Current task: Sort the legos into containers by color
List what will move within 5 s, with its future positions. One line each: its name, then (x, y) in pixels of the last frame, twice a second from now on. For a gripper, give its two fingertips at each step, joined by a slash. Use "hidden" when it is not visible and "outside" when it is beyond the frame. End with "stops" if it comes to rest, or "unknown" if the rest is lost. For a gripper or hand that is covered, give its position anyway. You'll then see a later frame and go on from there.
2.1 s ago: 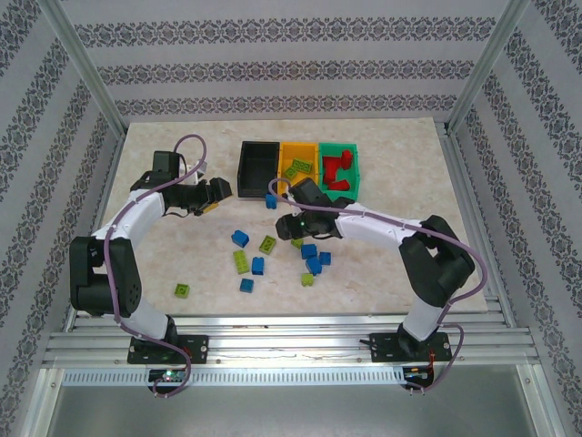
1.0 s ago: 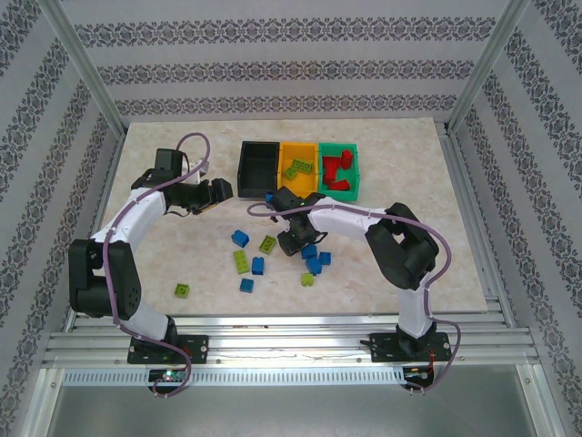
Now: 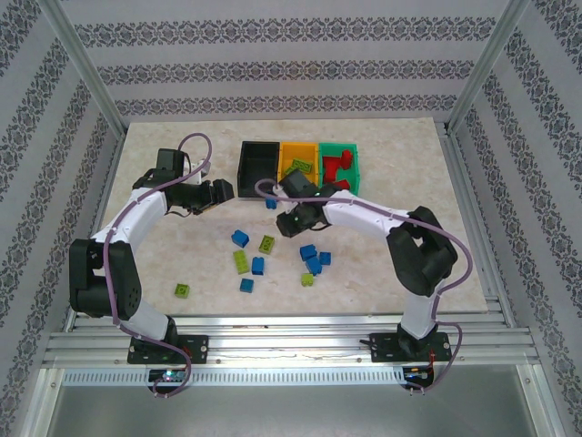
robot's left gripper: (217, 203)/(233, 196) (223, 206)/(240, 200) (224, 207)/(242, 202) (235, 211)/(254, 210) (256, 241)/(275, 247) (253, 246)/(270, 255) (255, 244)/(270, 255) (257, 246)/(270, 255) (260, 248)/(268, 254) (262, 230)/(270, 236) (290, 176)/(299, 181)
robot's right gripper: (284, 229)/(289, 226) (290, 183)/(296, 182) (288, 172)/(300, 173) (291, 192)/(303, 194) (294, 188)/(306, 191) (294, 187)/(305, 190) (295, 189)/(306, 192) (295, 189)/(307, 192) (296, 190)/(307, 193) (310, 182)/(321, 186) (344, 183)/(354, 188)

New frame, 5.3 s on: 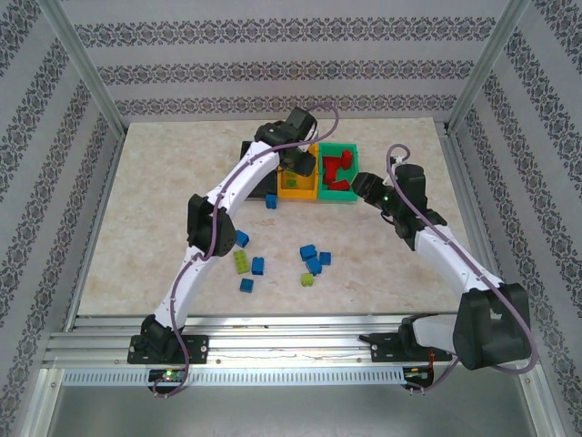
robot's left gripper: (293, 163)/(305, 168) (275, 182)/(294, 190) (245, 192)/(265, 195) stops
robot's right gripper: (355, 179)/(366, 185) (356, 185)/(367, 191) (319, 204)/(331, 207) (297, 269)/(312, 267) (296, 277)/(311, 273) (298, 283)/(314, 279) (294, 280)/(304, 277) (298, 231)/(308, 229) (309, 170)/(318, 170) (299, 167)/(312, 166) (290, 189)/(303, 187)

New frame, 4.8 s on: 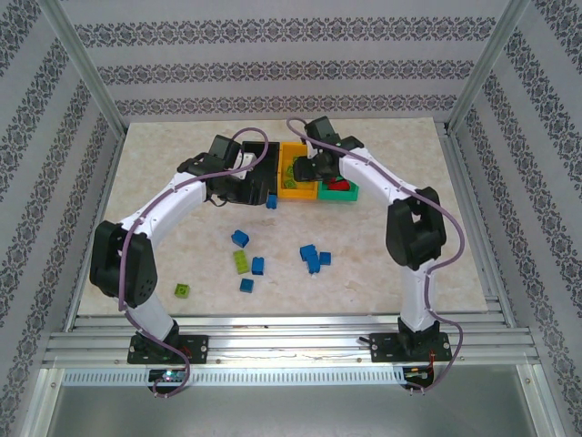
robot's left gripper: (243, 194)/(262, 197) (235, 191)/(255, 192) (220, 186)/(240, 183) (215, 188)/(231, 180) (217, 187)/(233, 178) (218, 187)/(234, 178) (218, 187)/(234, 179) (219, 186)/(234, 178) (217, 186)/(232, 178) stops
robot's right gripper: (299, 175)/(312, 174) (275, 222)/(288, 218) (245, 248)/(258, 242) (231, 260)/(244, 253) (233, 264)/(245, 256) (238, 268)/(250, 259) (239, 263)/(247, 258) (270, 188)/(280, 186) (290, 171)/(302, 172) (298, 183)/(311, 183) (311, 209)/(325, 205)

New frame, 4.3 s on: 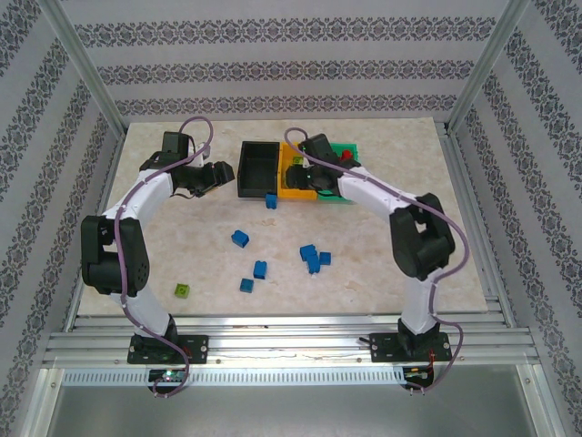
small lime green brick: (182, 290) (182, 290) (182, 290) (182, 290) (182, 290) (182, 290) (185, 289) (192, 273) (226, 217) (261, 184) (286, 181)
robot's left gripper: (217, 186)/(232, 178) (216, 186)/(231, 178) (208, 198)/(225, 190) (183, 237)/(204, 228) (173, 287)/(191, 272) (171, 295)/(187, 279) (177, 293)/(189, 281) (185, 280)/(192, 273) (213, 216)/(220, 210) (276, 151)/(285, 148) (274, 153)/(294, 150)
robot's right gripper: (291, 178)/(304, 178) (307, 196)/(320, 193) (315, 221)/(328, 217) (312, 217)/(325, 212) (305, 223)/(317, 217) (300, 226)/(313, 218) (299, 227)/(311, 219) (300, 226)/(312, 218) (315, 217)/(328, 212) (333, 213)/(346, 213) (330, 210)/(342, 211)

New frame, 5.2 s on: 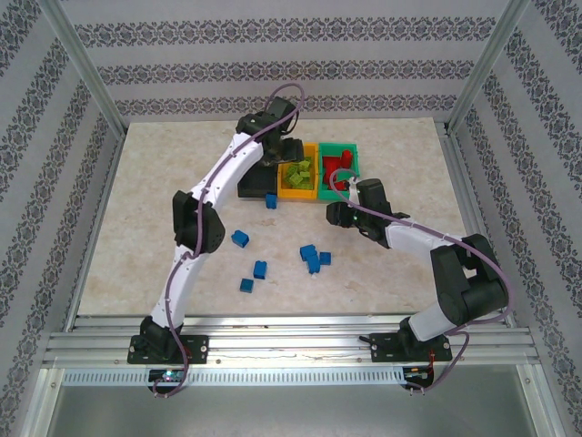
blue brick: (271, 201) (271, 201) (271, 201) (271, 201) hidden hidden hidden hidden hidden hidden (260, 182)
robot's left gripper: (271, 160)/(294, 157) (238, 183)/(263, 178) (191, 187)/(214, 177) (189, 196)/(211, 180) (186, 199)/(203, 180) (198, 202)/(218, 188) (199, 203)/(220, 190) stops
robot's right gripper: (329, 211)/(341, 211) (320, 216)/(332, 215) (275, 208)/(288, 206) (264, 194)/(279, 194) (260, 199)/(276, 197) (266, 201)/(281, 199) (265, 202)/(282, 201) (266, 208)/(282, 207) (264, 207)/(272, 206) (247, 160)/(262, 158) (274, 213)/(289, 209)

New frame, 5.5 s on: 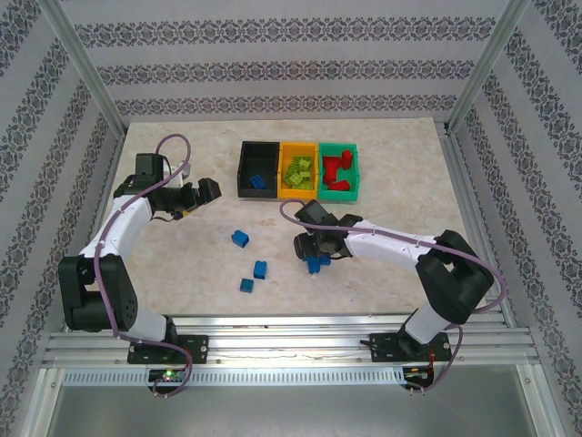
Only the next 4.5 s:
blue brick: (308, 252) hidden hidden (261, 163) stops
robot's left gripper: (197, 206)/(220, 194) (197, 206)/(219, 195) (197, 206)/(219, 195) (196, 206)/(219, 195) (196, 206)/(219, 195) (192, 206)/(216, 195) (200, 207)/(222, 197) (228, 234)/(250, 225) (226, 241)/(250, 240) (232, 236)/(253, 240)
robot's right gripper: (302, 248)/(318, 244) (293, 253)/(305, 250) (269, 217)/(280, 214) (261, 168)/(273, 167) (262, 166)/(278, 165) (285, 207)/(301, 205) (333, 233)/(350, 233) (356, 243)/(374, 246) (349, 248)/(367, 250) (347, 248)/(365, 249)

